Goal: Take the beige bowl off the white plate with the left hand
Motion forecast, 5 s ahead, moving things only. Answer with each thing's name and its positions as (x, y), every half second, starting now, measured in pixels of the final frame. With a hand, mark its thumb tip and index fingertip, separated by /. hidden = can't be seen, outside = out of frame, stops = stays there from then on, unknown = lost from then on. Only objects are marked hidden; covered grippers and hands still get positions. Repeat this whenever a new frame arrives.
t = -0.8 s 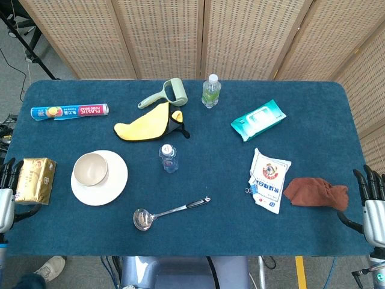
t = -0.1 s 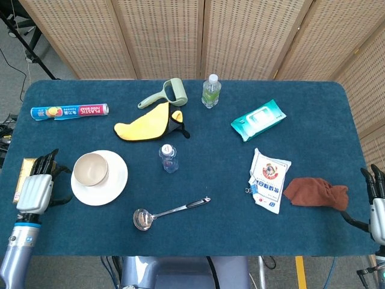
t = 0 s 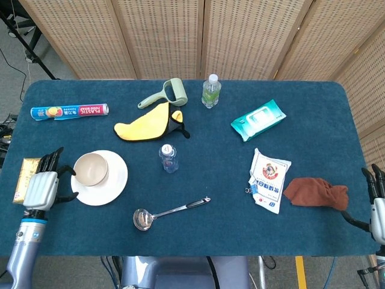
beige bowl: (91, 169) (91, 169) (91, 169) (91, 169) (91, 169) (92, 167) (90, 163) (94, 160) (117, 166) (150, 172) (150, 172)
left robot hand: (78, 193)/(75, 175) (85, 190)/(84, 176) (91, 188)/(91, 178) (90, 187)/(90, 180) (90, 186)/(90, 182) (88, 184)/(89, 181) (85, 180)/(87, 177) (87, 177)/(89, 174) (105, 184)/(108, 181) (140, 185)/(143, 183) (144, 197)/(150, 166)

